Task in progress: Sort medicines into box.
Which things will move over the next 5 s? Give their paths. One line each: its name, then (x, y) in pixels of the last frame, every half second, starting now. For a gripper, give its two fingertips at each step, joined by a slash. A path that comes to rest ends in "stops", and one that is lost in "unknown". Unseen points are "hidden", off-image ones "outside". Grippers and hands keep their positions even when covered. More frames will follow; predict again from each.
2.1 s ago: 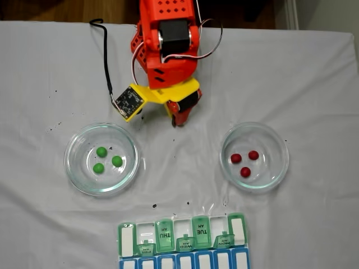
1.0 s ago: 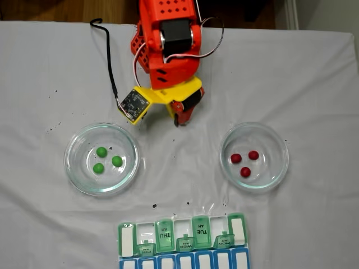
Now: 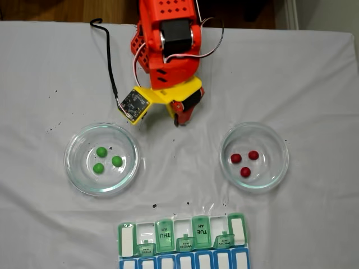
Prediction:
gripper: (171, 115)/(171, 115) (171, 115)/(171, 115) (172, 115)/(172, 115) (174, 120)/(175, 121) (210, 135)/(210, 135) (239, 138)/(239, 138) (254, 138)/(258, 141) (254, 148)/(266, 158) (250, 144)/(261, 153) (250, 148)/(260, 157) (250, 152)/(260, 161)

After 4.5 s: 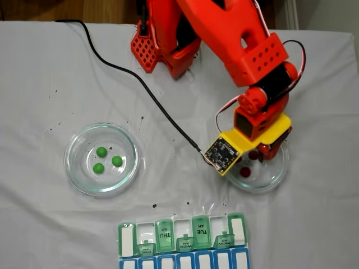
red pill: (236, 159) (236, 159) (236, 159) hidden hidden hidden (240, 143) (240, 143) (241, 142) (245, 141) (245, 142)
gripper: (250, 148)/(260, 157) (250, 152)/(260, 161) (247, 149)/(256, 158) (247, 148)/(256, 157) (252, 140)/(258, 147) (254, 137)/(261, 147) (260, 135)/(268, 145) (260, 137)/(267, 147) (258, 135)/(265, 145) (255, 132)/(259, 138) (256, 137)/(259, 142)

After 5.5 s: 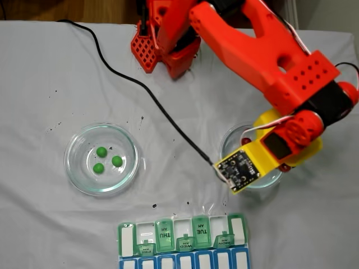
gripper: (258, 151)/(262, 157) (220, 190)/(223, 196) (216, 211)/(219, 217) (215, 216)/(218, 222) (216, 216)/(219, 222) (216, 219)/(219, 225) (217, 225)/(221, 233) (215, 218)/(225, 236) (218, 182)/(218, 182) (252, 140)/(252, 140) (244, 133)/(244, 133)

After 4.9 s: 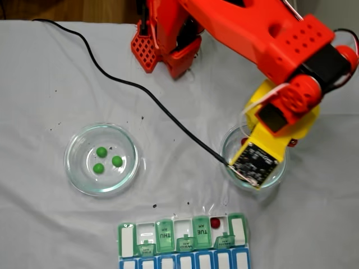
red pill: hidden (246, 173) (246, 173) (246, 173) hidden hidden hidden hidden hidden hidden (234, 145)
gripper: (251, 133)/(252, 133) (242, 126)/(242, 126) (253, 117)/(253, 117) (249, 131)/(249, 131) (239, 131)/(240, 132) (239, 129)/(244, 131) (241, 133)/(253, 138) (238, 137)/(251, 142) (238, 137)/(253, 144) (229, 130)/(245, 140) (230, 124)/(245, 135)

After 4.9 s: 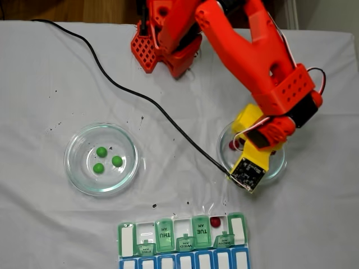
gripper: (230, 125)/(246, 136) (230, 123)/(244, 134) (228, 120)/(233, 124) (229, 141)/(234, 145) (208, 180)/(214, 186) (163, 202)/(168, 208) (169, 206)/(174, 212) (173, 210)/(178, 215) (174, 222)/(178, 227) (175, 232)/(179, 238) (177, 228)/(189, 243)

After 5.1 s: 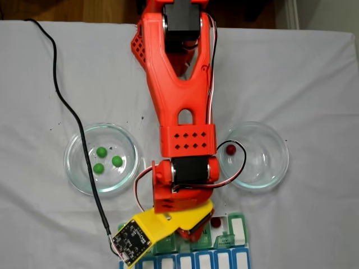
gripper: (177, 226)/(189, 241) (187, 196)/(188, 197) (237, 150)/(238, 150) (231, 146)/(240, 151) (223, 145)/(234, 150) (222, 147)/(236, 154) (219, 144)/(233, 150) (220, 138)/(233, 145) (220, 135)/(234, 142) (219, 134)/(233, 143) (222, 139)/(232, 145)

